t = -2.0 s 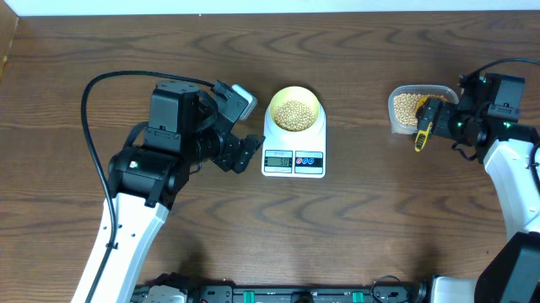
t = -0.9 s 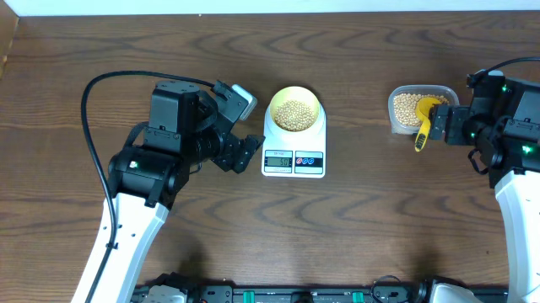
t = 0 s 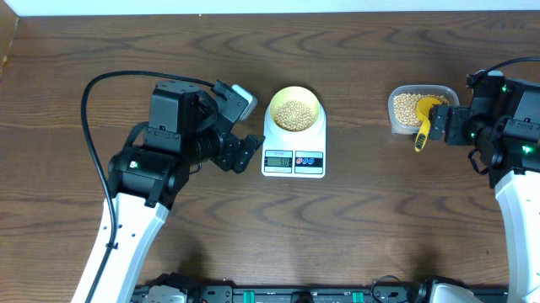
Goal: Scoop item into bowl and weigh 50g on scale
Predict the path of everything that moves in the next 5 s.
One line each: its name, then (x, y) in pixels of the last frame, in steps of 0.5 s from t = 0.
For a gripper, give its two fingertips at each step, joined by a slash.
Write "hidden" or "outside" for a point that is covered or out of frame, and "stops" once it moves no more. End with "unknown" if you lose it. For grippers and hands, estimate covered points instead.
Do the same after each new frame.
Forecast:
robot's left gripper: (232, 115)/(262, 139) (232, 115)/(262, 139) (232, 115)/(262, 139) (234, 123)/(264, 144) (254, 128)/(282, 148) (259, 132)/(292, 145) (259, 142)/(294, 150) (258, 142)/(293, 148) (258, 142)/(293, 148) (258, 142)/(293, 148) (256, 138)/(292, 144)

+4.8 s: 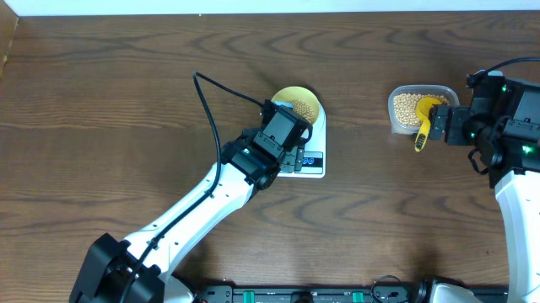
robot's left gripper: (259, 141)/(294, 147) (231, 138)/(270, 143) (195, 143)/(238, 148) (191, 140)/(234, 144) (178, 162)/(216, 164) (175, 164)/(213, 169) (173, 168)/(210, 172) (169, 167)/(206, 171) (169, 162)/(206, 167) (151, 174)/(187, 168) (150, 174)/(186, 168)

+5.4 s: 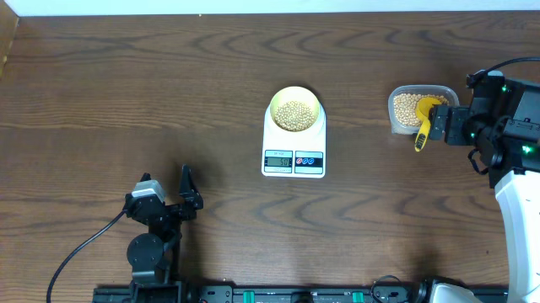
robot's right gripper: (431, 112)/(478, 113) (431, 112)/(478, 113) (431, 112)/(478, 113) (431, 112)/(478, 113) (432, 112)/(478, 113) (431, 114)/(478, 116) (418, 130)/(463, 133) (401, 149)/(443, 147) (397, 165)/(441, 161) (395, 175)/(439, 171) (396, 172)/(443, 165)

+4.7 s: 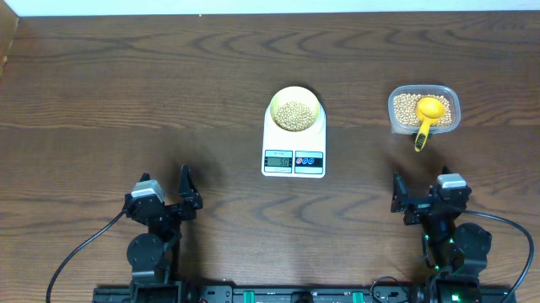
robot's right gripper: (396, 174)/(441, 169) (397, 172)/(445, 165) (402, 171)/(452, 165) (413, 168)/(462, 168) stops

